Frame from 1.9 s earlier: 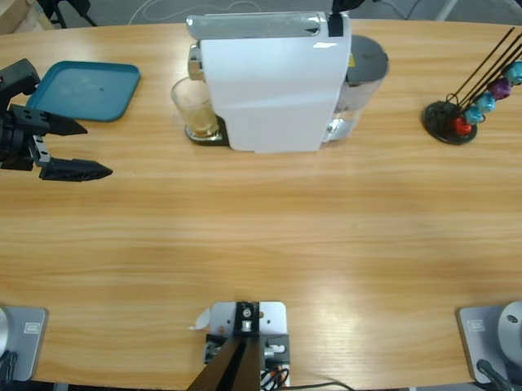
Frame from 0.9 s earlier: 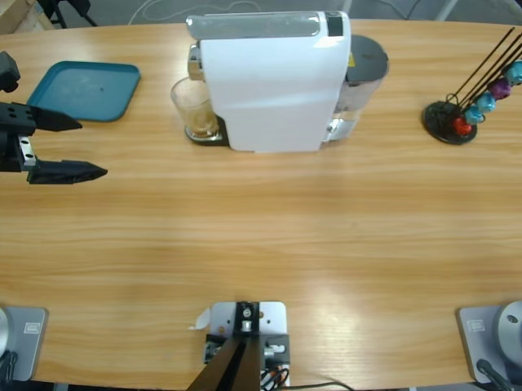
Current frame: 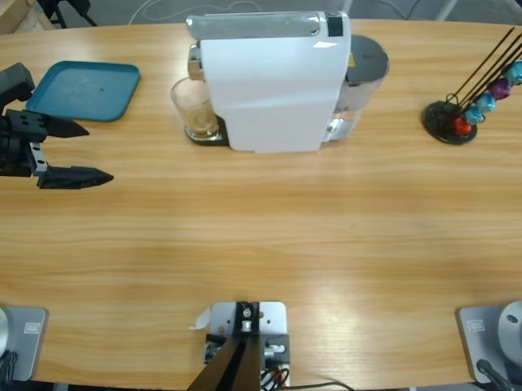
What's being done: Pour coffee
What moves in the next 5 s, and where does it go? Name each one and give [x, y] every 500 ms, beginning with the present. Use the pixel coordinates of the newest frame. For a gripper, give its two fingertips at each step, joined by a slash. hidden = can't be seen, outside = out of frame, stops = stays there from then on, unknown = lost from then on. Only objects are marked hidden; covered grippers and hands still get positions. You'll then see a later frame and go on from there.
robot's left gripper: [67, 125]/[86, 170] [70, 121]/[90, 166] [74, 121]/[95, 165] [75, 122]/[95, 166] [76, 126]/[96, 170] [77, 133]/[96, 177] [70, 128]/[90, 173] [67, 126]/[87, 172] [50, 117]/[70, 168] [28, 109]/[49, 163] [25, 105]/[46, 156]
robot's right gripper: outside outside outside outside [347, 5]/[347, 5] outside outside outside [510, 140]/outside [504, 163]/outside [469, 165]/[515, 117]

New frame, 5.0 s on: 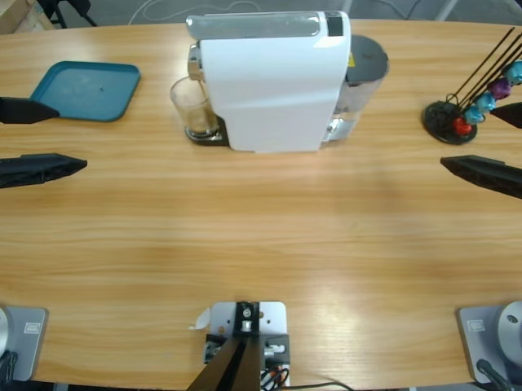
robot's left gripper: [25, 105]/[46, 156] [22, 103]/[44, 153] [25, 114]/[48, 164] [22, 113]/[45, 164] [24, 119]/[48, 167] [11, 113]/[36, 159] [19, 120]/[40, 169] [19, 118]/[40, 167] [19, 119]/[41, 167] [15, 117]/[39, 161] [52, 121]/[75, 172]
robot's right gripper: [469, 165]/[515, 117] [457, 165]/[508, 124] [456, 172]/[503, 130] [446, 157]/[493, 123] [445, 160]/[490, 129] [460, 146]/[513, 119] [460, 145]/[512, 119] [452, 156]/[498, 126] [451, 157]/[496, 128] stops

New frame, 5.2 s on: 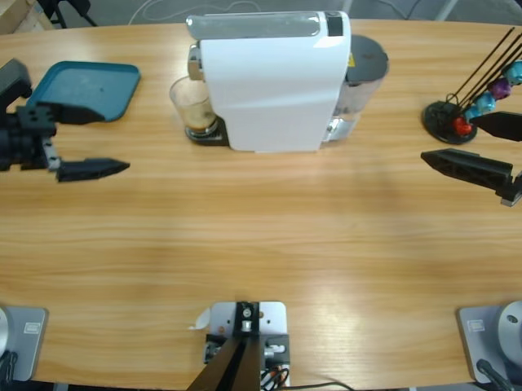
clear glass cup: [195, 107] [195, 107] [195, 107] [195, 107] [195, 107] [195, 107] [195, 107] [180, 100] [162, 91] [113, 73] [69, 70]
robot's left gripper: [81, 111]/[101, 160] [114, 59]/[129, 101] [145, 56]/[156, 100] [159, 66]/[168, 107] [170, 65]/[179, 105] [180, 67]/[187, 100] [189, 87]/[189, 87] [189, 91]/[189, 91] [160, 87]/[160, 87] [90, 49]/[90, 49] [42, 52]/[42, 52]
robot's right gripper: [447, 160]/[492, 127] [444, 162]/[489, 128] [440, 165]/[484, 131] [438, 164]/[484, 132] [436, 168]/[481, 136] [433, 171]/[476, 139] stops

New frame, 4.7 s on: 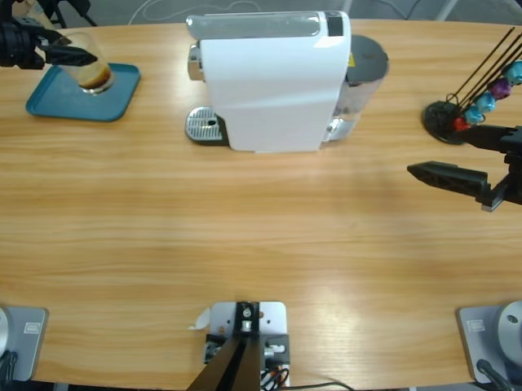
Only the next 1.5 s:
clear glass cup: [85, 63] [58, 74] [72, 74] [79, 71]
robot's left gripper: [65, 45]/[65, 45] [40, 57]/[40, 57] [57, 60]/[57, 60] [47, 55]/[83, 63]

